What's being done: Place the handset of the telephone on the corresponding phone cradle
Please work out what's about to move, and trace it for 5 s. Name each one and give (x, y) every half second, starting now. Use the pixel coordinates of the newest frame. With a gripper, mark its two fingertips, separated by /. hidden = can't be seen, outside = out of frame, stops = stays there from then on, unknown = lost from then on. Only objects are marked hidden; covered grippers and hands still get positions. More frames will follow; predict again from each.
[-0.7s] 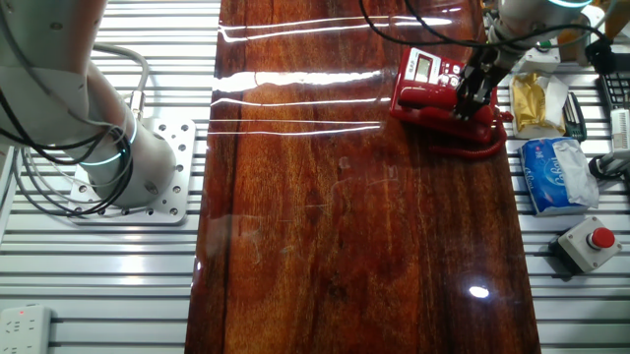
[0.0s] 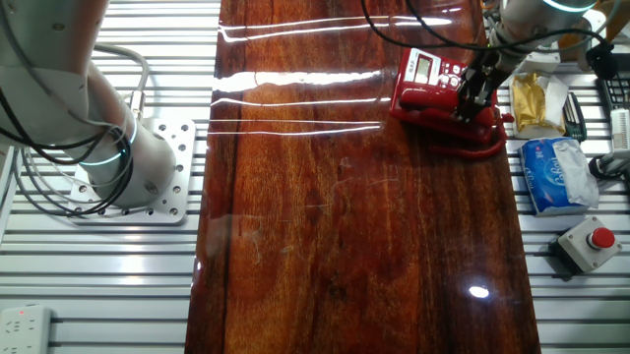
gripper: (458, 101)/(455, 120) (459, 100)/(456, 118) (458, 100)/(455, 119) (458, 100)/(455, 118) (458, 100)/(455, 118) (458, 100)/(455, 119) (460, 92)/(455, 124) (460, 94)/(455, 126) (460, 100)/(455, 131) (457, 101)/(452, 133) (458, 106)/(453, 138)

